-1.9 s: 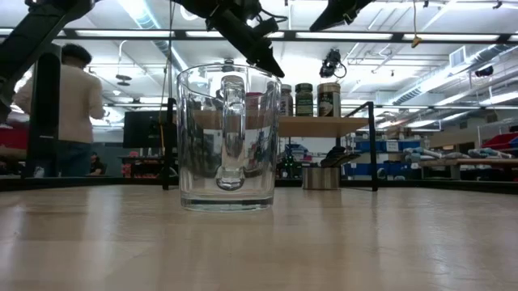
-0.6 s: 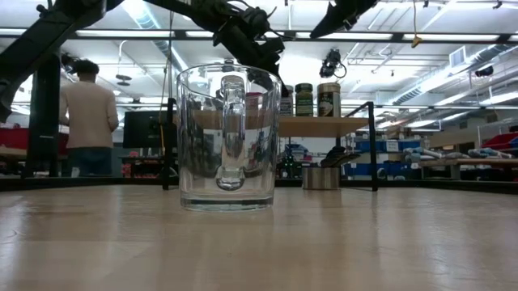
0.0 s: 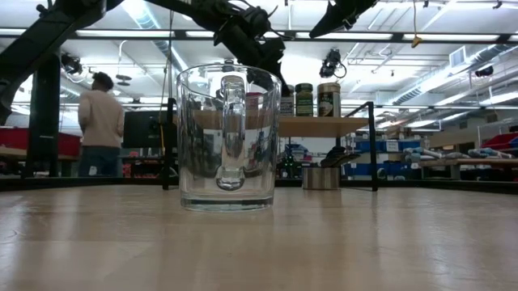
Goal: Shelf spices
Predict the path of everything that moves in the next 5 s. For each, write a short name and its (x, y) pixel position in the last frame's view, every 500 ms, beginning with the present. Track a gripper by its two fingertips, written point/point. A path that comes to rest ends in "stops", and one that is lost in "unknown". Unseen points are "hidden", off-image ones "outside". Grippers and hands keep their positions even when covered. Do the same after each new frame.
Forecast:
robot's left gripper: (283, 96)/(288, 93) (283, 96)/(288, 93) (280, 89)/(286, 87) (278, 84)/(283, 82) (277, 92)/(282, 89) (278, 93)/(285, 90) (281, 89)/(288, 86) (277, 58)/(284, 54) (254, 27)/(261, 22) (223, 23)/(231, 18) (223, 37)/(230, 31)
robot's right gripper: (309, 36)/(309, 36) (309, 36)/(309, 36) (311, 39)/(311, 39) (306, 31)/(306, 31) (306, 32)/(306, 32) (306, 31)/(306, 31) (306, 31)/(306, 31) (303, 40)/(303, 40) (303, 88)/(303, 88) (312, 45)/(312, 45) (329, 47)/(331, 48)

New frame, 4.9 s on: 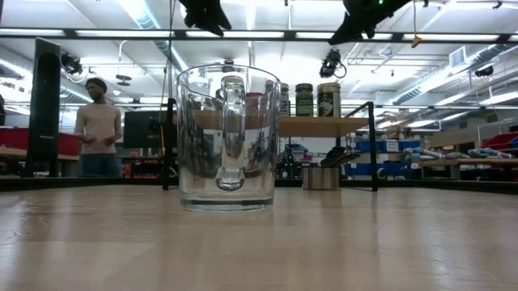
robot's right gripper: (327, 41)/(328, 41) (324, 68)/(329, 71) (322, 90)/(329, 93) (320, 92)/(324, 96) (328, 91)/(330, 95) (326, 89)/(329, 92) (328, 83)/(330, 87) (327, 82)/(329, 86) (326, 71)/(327, 74) (321, 54)/(321, 56) (334, 69)/(334, 69)

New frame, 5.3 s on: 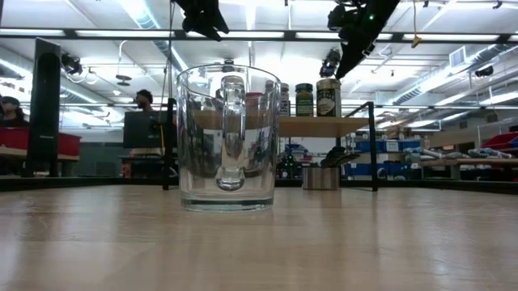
robot's left gripper: (221, 40)/(228, 33) (220, 40)/(228, 33) (220, 40)/(228, 33) (220, 40)/(228, 34) (220, 40)/(228, 34) (219, 36)/(227, 29) outside outside (145, 77)/(144, 61) (146, 105)/(146, 93) (146, 110)/(147, 102)
robot's right gripper: (336, 78)/(336, 78) (338, 80)/(338, 80) (335, 79)/(335, 79) (330, 94)/(330, 94) (336, 97)/(336, 97) (331, 87)/(331, 87) outside outside (384, 68)/(384, 68) (381, 85)/(381, 85) (385, 87)/(385, 87)

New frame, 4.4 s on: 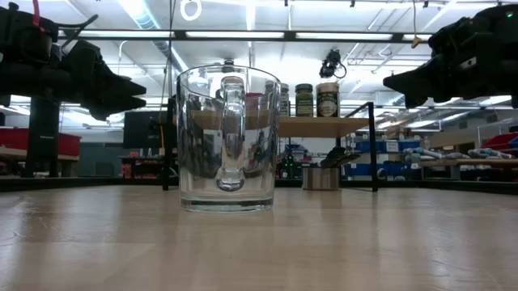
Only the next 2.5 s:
robot's left gripper: (146, 104)/(146, 91) (146, 110)/(147, 101) stops
robot's right gripper: (383, 82)/(383, 82) (384, 86)/(384, 86) (388, 94)/(388, 94) (395, 79)/(395, 79) (395, 85)/(395, 85) (395, 84)/(395, 84)

